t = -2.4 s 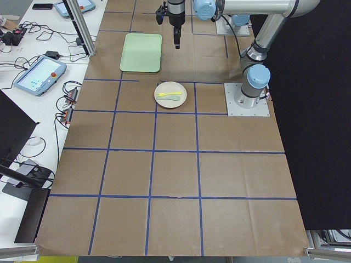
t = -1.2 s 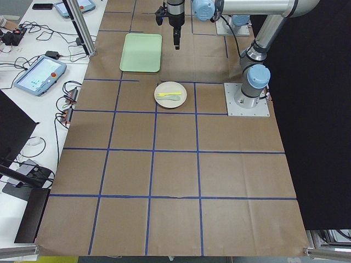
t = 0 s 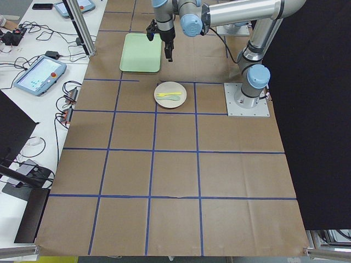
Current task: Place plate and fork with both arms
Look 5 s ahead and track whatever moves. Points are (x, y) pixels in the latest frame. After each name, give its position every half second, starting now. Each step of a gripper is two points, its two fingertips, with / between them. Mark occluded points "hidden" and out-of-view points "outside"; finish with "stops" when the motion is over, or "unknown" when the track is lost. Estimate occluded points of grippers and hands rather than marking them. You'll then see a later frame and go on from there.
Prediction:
round cream plate: (171, 95) (171, 95) (171, 95) (171, 95) (171, 95) (171, 95) (171, 95) (171, 95) (169, 94) (165, 93) (162, 90)
yellow plastic fork: (169, 94) (169, 94) (169, 94) (169, 94) (169, 94) (169, 94) (169, 94) (169, 94) (167, 93) (164, 91) (161, 88)
pale green spoon: (169, 98) (169, 98) (169, 98) (169, 98) (169, 98) (169, 98) (169, 98) (169, 98) (167, 97) (165, 94) (162, 91)
robot's left gripper: (172, 60)/(173, 48) (167, 78)/(168, 66) (167, 96)/(169, 83) (165, 105)/(168, 92) (167, 112)/(168, 99) (166, 113)/(167, 100) (165, 111)/(166, 103) (165, 109)/(165, 104) (165, 107)/(165, 106) (164, 106)/(164, 106) (160, 102)/(160, 102)

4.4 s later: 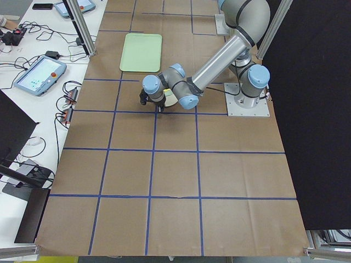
round cream plate: (166, 93) (163, 91) (154, 79) (148, 64) (143, 51) stops
yellow plastic fork: (165, 91) (162, 88) (154, 76) (148, 62) (143, 49) stops
pale green spoon: (165, 95) (162, 92) (154, 80) (148, 65) (143, 52) stops
robot's left gripper: (164, 106)/(164, 106) (161, 103)/(161, 103) (151, 91)/(151, 90) (142, 73)/(142, 72) (137, 63)/(137, 62) (138, 63)/(138, 63) (136, 62)/(137, 61) (135, 61)/(135, 61) (136, 61)/(136, 60) (133, 61)/(137, 57) (134, 54)/(142, 45)

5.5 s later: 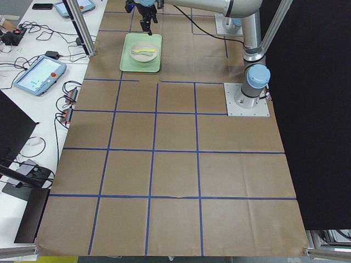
robot's left gripper: (151, 36)/(156, 25) (171, 31)/(174, 19) (187, 39)/(190, 27) (189, 44)/(191, 33) (181, 44)/(183, 33) (178, 44)/(180, 33) (178, 44)/(180, 33) (179, 44)/(181, 33) stops
robot's right gripper: outside outside outside (154, 8)/outside (145, 22)/(147, 14) (145, 33)/(146, 24) (143, 41)/(144, 34) (144, 47)/(145, 41) (144, 50)/(144, 44) stops

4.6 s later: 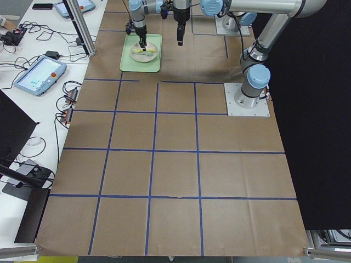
yellow plastic fork: (144, 51) (144, 51) (144, 51) (144, 51) (144, 50) (144, 47) (144, 45) (144, 40) (144, 32) (145, 34) (145, 36)
robot's right gripper: (144, 50)/(145, 46) (145, 51)/(146, 47) (145, 52)/(146, 47) (145, 52)/(146, 48) (145, 51)/(146, 49) (145, 51)/(145, 50) (145, 50)/(145, 48) (147, 41)/(147, 40) (146, 35)/(147, 33) (146, 34)/(147, 32) (146, 39)/(146, 37)

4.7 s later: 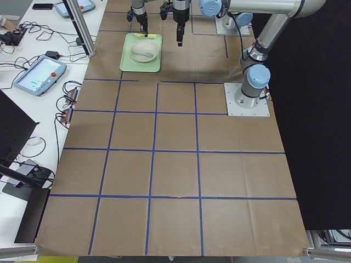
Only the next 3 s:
robot's right gripper: (146, 36)/(147, 35) (146, 40)/(146, 38) (144, 39)/(145, 35) (143, 32)/(145, 24) (152, 14)/(153, 6) outside outside

